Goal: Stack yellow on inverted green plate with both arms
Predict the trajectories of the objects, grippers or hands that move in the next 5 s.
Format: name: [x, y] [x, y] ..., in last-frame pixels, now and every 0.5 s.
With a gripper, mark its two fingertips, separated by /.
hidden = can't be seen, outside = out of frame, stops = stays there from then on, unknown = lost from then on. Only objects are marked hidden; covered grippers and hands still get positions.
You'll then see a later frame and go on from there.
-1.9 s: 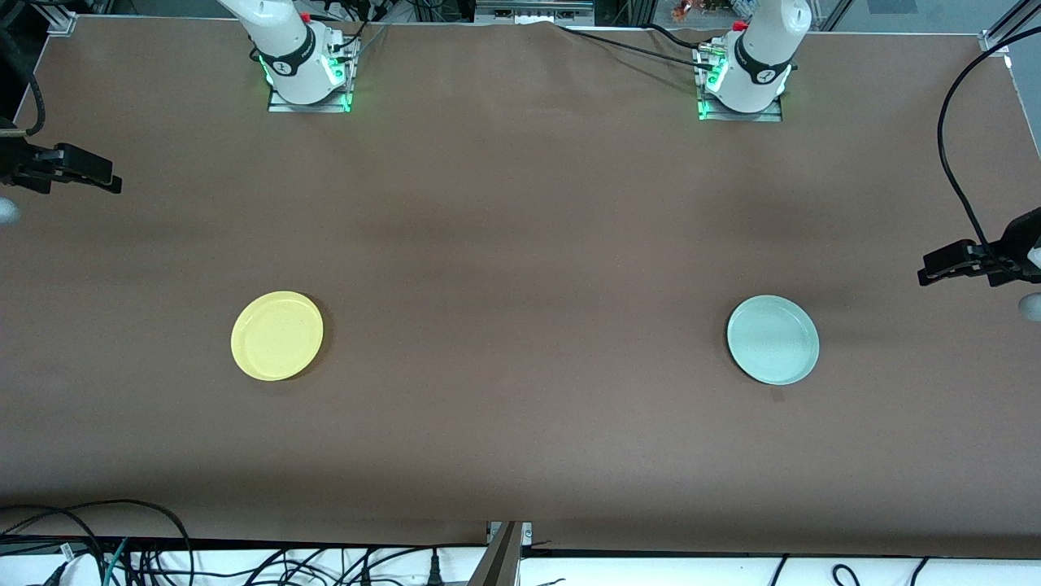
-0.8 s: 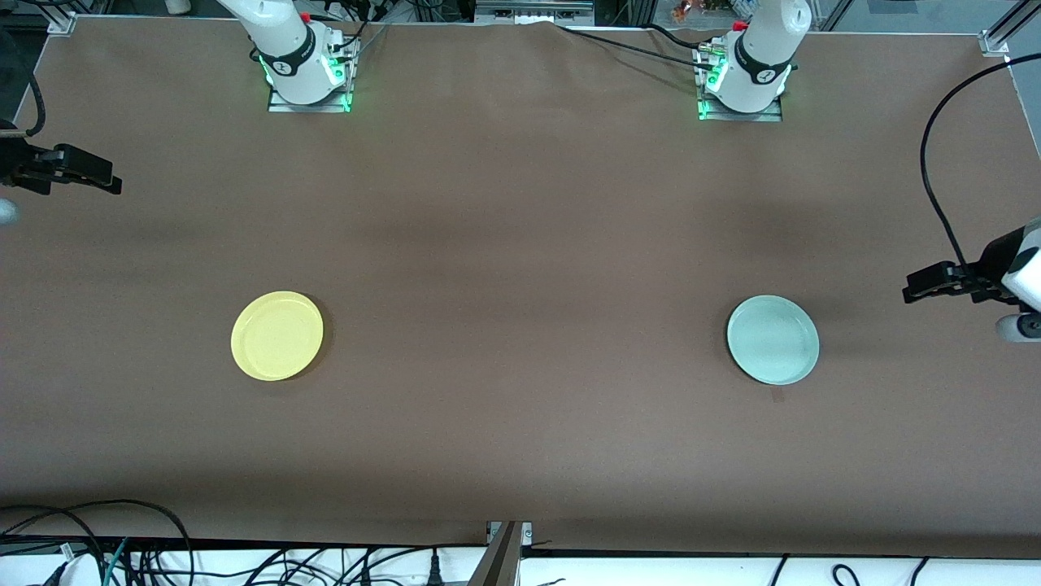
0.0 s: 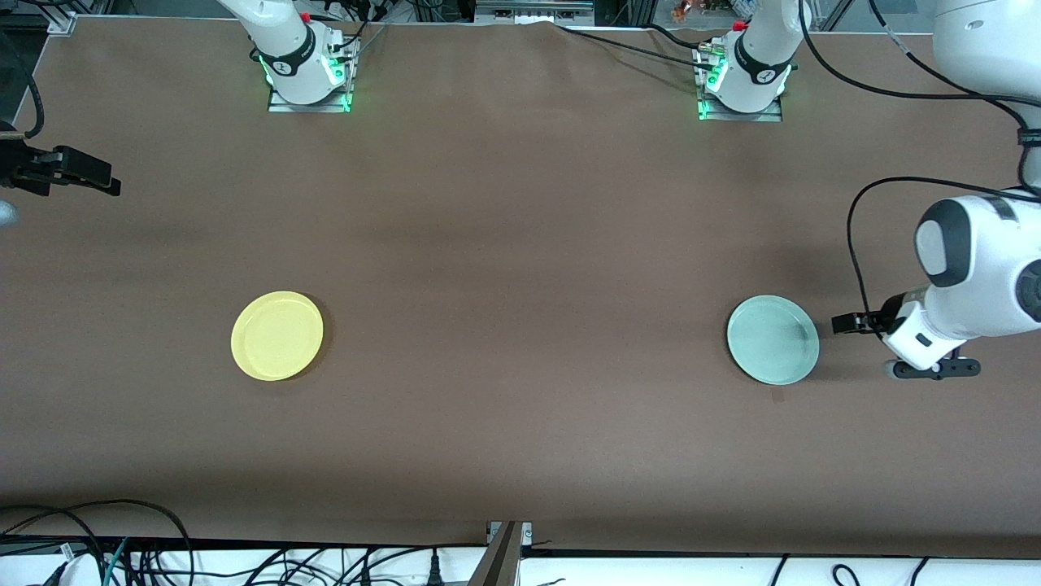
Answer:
robot's left gripper: [835, 329]/[883, 327] [804, 322]/[847, 320] [801, 325]/[842, 323] [804, 333]/[834, 331] [809, 333]/[824, 333] [804, 334]/[817, 333] stops

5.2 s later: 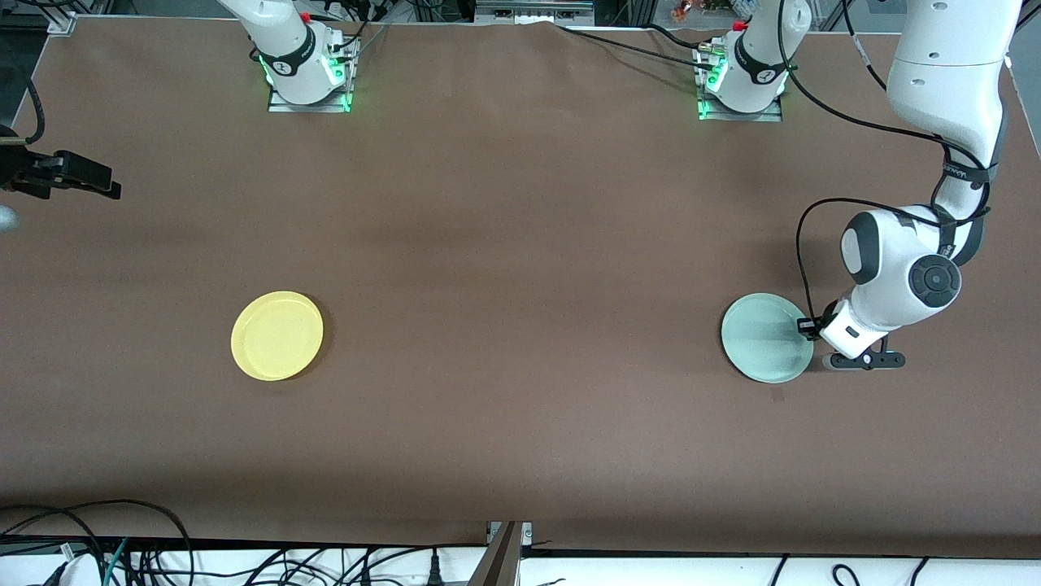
green plate: [768, 337] [766, 353] [727, 361] [681, 354] [636, 334] [598, 305] [574, 290] [566, 287] [561, 282] [554, 279] [543, 281]
robot's left gripper: [809, 336]/[810, 336] [815, 353]/[817, 353] [781, 366]/[782, 366] [726, 354]/[727, 354] [658, 311]/[659, 311] [608, 278]/[609, 278] [582, 266]/[583, 265] [573, 262]/[573, 262] [566, 252]/[566, 251] [546, 240]/[551, 234] [511, 207]/[528, 187]
robot's right gripper: [51, 192]/[115, 193] [50, 192]/[115, 193] [50, 192]/[114, 193] [50, 192]/[114, 193] [49, 192]/[114, 193] [49, 192]/[114, 193] [49, 192]/[114, 193] [47, 203]/[110, 205] [66, 232]/[125, 234] [129, 298]/[179, 302] [184, 313]/[227, 316]

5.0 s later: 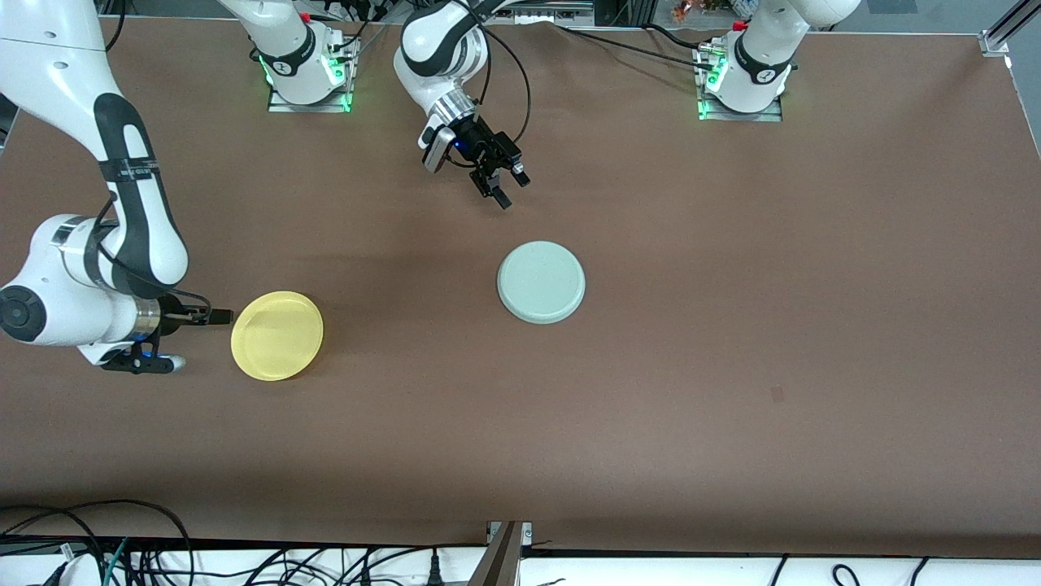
yellow plate: [276, 335] [276, 335] [276, 335] [283, 338] [346, 341] [445, 316] [522, 278] [536, 271] stops
robot's left gripper: [510, 208]/[528, 187] [527, 269]/[562, 255] [643, 347]/[694, 334] [786, 331]/[856, 331] [879, 260]/[954, 267] [891, 239]/[960, 244] [908, 222]/[975, 224] [918, 226]/[985, 227] [916, 237]/[982, 238] [921, 246]/[989, 247] [919, 245]/[987, 246]
robot's right gripper: [186, 313]/[229, 317] [210, 316]/[249, 321] [219, 324]/[254, 328] [238, 327]/[245, 327] [287, 345]/[288, 345] [413, 308]/[414, 308] [477, 268]/[478, 268] [497, 260]/[498, 260] [482, 278]/[496, 279] [345, 317]/[391, 319] [188, 309]/[241, 307]

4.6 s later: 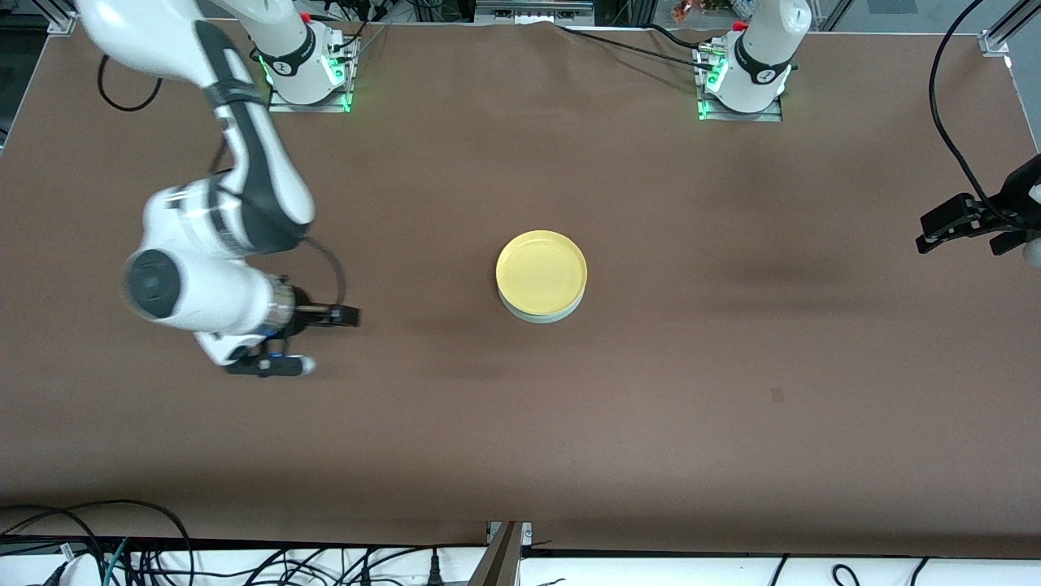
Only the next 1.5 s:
robot's right gripper: [310, 320]/[357, 321] [172, 296]/[227, 295] [98, 238]/[160, 239] [56, 198]/[123, 200]

